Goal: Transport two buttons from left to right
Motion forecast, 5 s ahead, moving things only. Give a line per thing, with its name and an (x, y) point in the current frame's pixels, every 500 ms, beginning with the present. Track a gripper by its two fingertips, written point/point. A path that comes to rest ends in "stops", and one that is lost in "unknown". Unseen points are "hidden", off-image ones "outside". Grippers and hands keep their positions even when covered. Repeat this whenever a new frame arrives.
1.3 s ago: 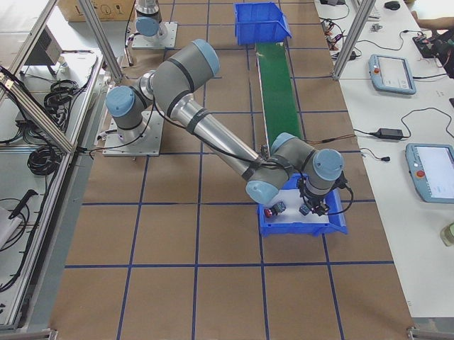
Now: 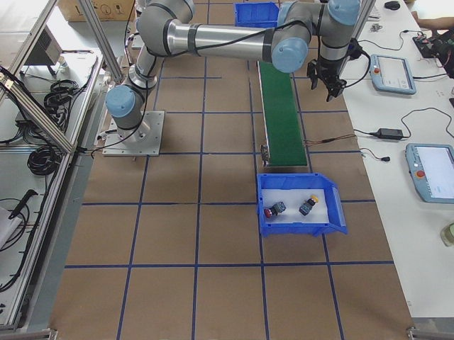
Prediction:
robot's left gripper: outside/(246, 2) outside/(246, 2) outside/(246, 2) outside/(245, 0) outside/(243, 0) outside/(242, 1) outside outside stops
robot's right gripper: (314, 88)/(328, 99) (298, 50)/(309, 63) (270, 48)/(278, 63) (259, 52)/(261, 66) (257, 54)/(259, 69) (254, 52)/(257, 66) (253, 50)/(256, 63) (252, 51)/(256, 64) (252, 52)/(256, 65) stops

